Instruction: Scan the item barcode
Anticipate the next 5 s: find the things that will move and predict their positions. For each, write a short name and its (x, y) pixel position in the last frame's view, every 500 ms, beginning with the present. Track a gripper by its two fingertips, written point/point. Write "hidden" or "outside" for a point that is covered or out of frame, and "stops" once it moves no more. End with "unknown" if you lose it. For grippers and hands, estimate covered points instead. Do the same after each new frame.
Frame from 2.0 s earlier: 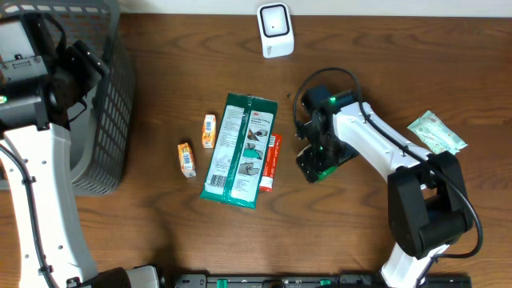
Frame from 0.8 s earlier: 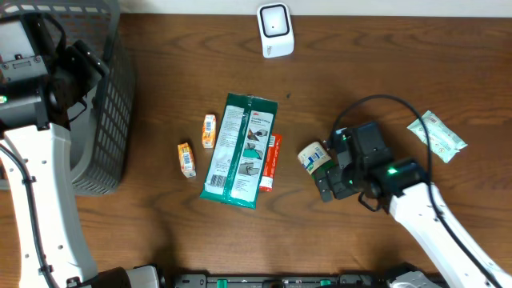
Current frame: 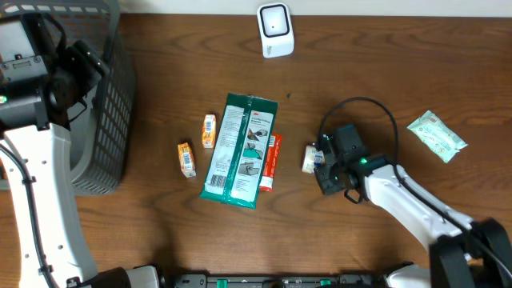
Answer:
robot's right gripper: (318, 179)/(335, 173) (322, 158)/(360, 155) (321, 146)/(348, 171) (315, 147)/(337, 175) (317, 148)/(334, 170) (315, 145)/(335, 162) (305, 142)/(329, 151) (306, 148)/(331, 154) (310, 135)/(338, 132) (304, 128)/(342, 119) (292, 150)/(327, 140)

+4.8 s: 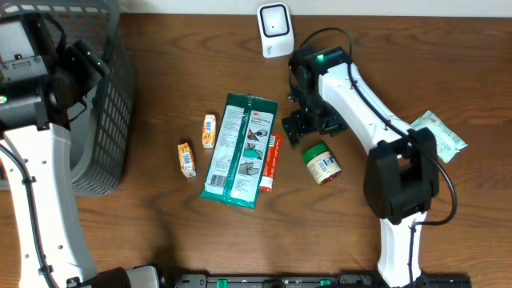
small jar with green lid: (322, 163) (322, 164) (322, 165) (327, 162) (330, 160) (330, 160) (330, 161) (322, 153) (313, 145) (315, 146) (320, 150)
robot's right gripper: (294, 146)/(329, 137) (293, 160)/(326, 150) (301, 160)/(324, 152) (308, 158)/(332, 149) (307, 155)/(332, 144) (308, 156)/(332, 145) (311, 158)/(334, 147) (313, 157)/(329, 150) (299, 142)/(316, 135) (293, 117)/(313, 112) (303, 123)/(324, 119)

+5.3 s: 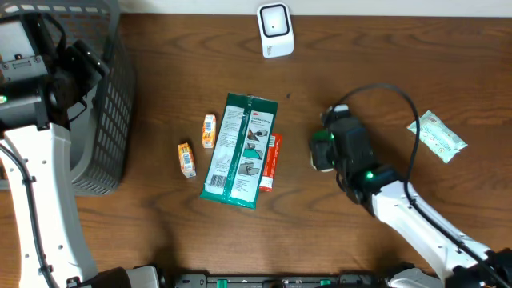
small jar with green lid: (322, 153) (322, 153) (322, 154) (323, 154) (324, 154) (324, 154) (323, 154) (320, 153) (306, 153) stops
robot's right gripper: (313, 140)/(333, 137) (313, 134)/(334, 132) (307, 136)/(341, 133) (312, 127)/(351, 122) (330, 118)/(372, 123) (316, 128)/(349, 142) (312, 140)/(338, 157) (313, 139)/(336, 149) (294, 144)/(318, 142) (292, 143)/(326, 145) (291, 110)/(330, 116)

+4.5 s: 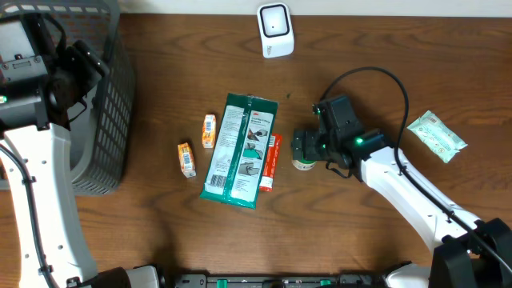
robot's right gripper: (292, 143)/(326, 145) (291, 110)/(330, 116) (289, 136)/(327, 146) (288, 139)/(325, 149) (286, 151)/(322, 159) (292, 153)/(320, 156) (296, 152)/(319, 152) (294, 152)/(319, 145) (287, 141)/(321, 125) (302, 119)/(336, 119) (290, 140)/(323, 144)

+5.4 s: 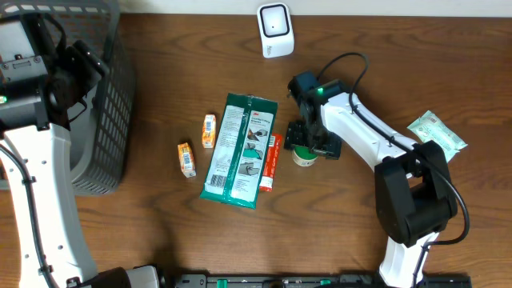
small jar with green lid: (306, 150) (307, 150) (307, 147) (305, 113) hidden hidden hidden (297, 6) (296, 6) (295, 6) (290, 6)
robot's right gripper: (293, 149)/(324, 157) (295, 147)/(318, 154) (295, 145)/(318, 150) (292, 112)/(315, 113) (281, 34)/(309, 29) outside outside outside (279, 5)/(298, 5) outside (274, 3)/(292, 3)

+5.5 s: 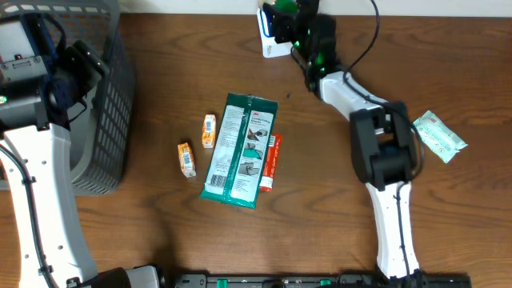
small jar with green lid: (285, 6) (314, 37) (374, 118) (391, 128) (408, 139) (418, 145) stops
red stick sachet: (270, 162) (270, 162) (270, 162) (270, 162) (270, 162) (270, 162) (270, 162) (270, 162) (281, 161) (293, 160) (304, 159)
robot's right gripper: (268, 5)/(285, 4) (309, 37)/(331, 39) (360, 115)/(386, 116) (386, 136)/(410, 138) (396, 137)/(434, 145) (394, 116)/(431, 126) (296, 105)/(325, 109) (262, 161)/(264, 161) (264, 168)/(264, 168) (278, 172)/(278, 172) (301, 167)/(305, 165)

